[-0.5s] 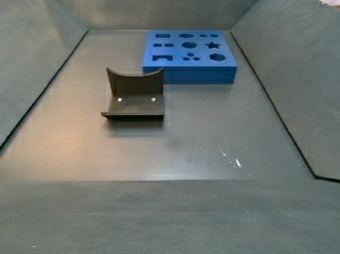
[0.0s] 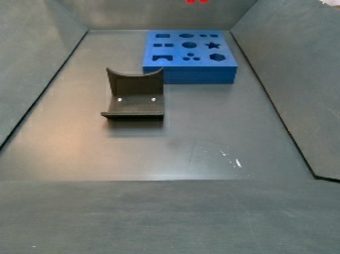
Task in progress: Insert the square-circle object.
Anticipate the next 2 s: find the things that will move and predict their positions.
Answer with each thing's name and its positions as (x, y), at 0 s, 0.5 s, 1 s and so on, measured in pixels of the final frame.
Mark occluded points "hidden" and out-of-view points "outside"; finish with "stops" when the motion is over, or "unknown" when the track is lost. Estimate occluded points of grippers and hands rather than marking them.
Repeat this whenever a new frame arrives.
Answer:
red square-circle peg: (198, 0) (203, 7) (207, 12) (210, 17) (212, 22)

